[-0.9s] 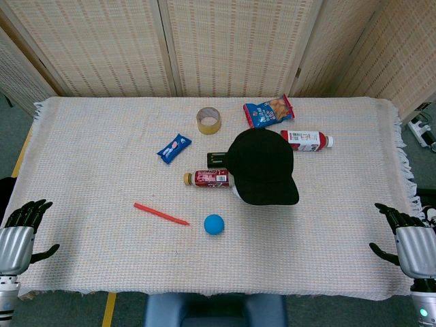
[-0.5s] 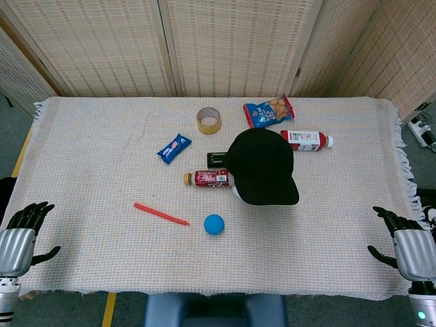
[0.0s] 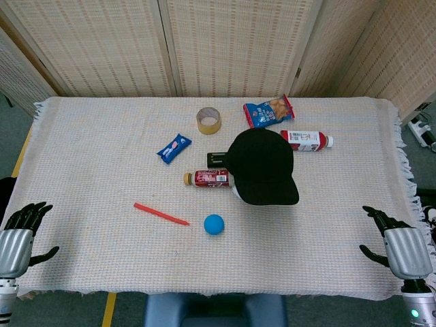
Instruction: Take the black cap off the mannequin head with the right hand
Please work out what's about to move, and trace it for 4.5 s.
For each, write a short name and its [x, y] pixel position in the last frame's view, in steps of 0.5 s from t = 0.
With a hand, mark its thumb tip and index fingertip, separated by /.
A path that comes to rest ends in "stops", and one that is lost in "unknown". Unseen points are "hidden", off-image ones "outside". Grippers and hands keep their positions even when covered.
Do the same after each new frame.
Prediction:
black cap: [262, 166] [262, 166] [262, 166] [261, 163] [267, 148] [287, 127] [327, 132] [329, 163] [317, 173] [313, 176]
left robot hand: [59, 247]/[52, 206] [60, 247]/[54, 206] [58, 248]/[53, 209] [57, 250]/[53, 213] [58, 250]/[55, 215] [61, 250]/[58, 214] [65, 249]/[63, 214] stops
right robot hand: [360, 246]/[362, 206] [323, 222]/[320, 184] [287, 210]/[285, 176] [274, 201]/[275, 179] [275, 185]/[278, 169] [293, 164]/[296, 149] [327, 163]/[333, 149] [328, 187]/[330, 173] [316, 205]/[315, 180] [323, 224]/[322, 176]

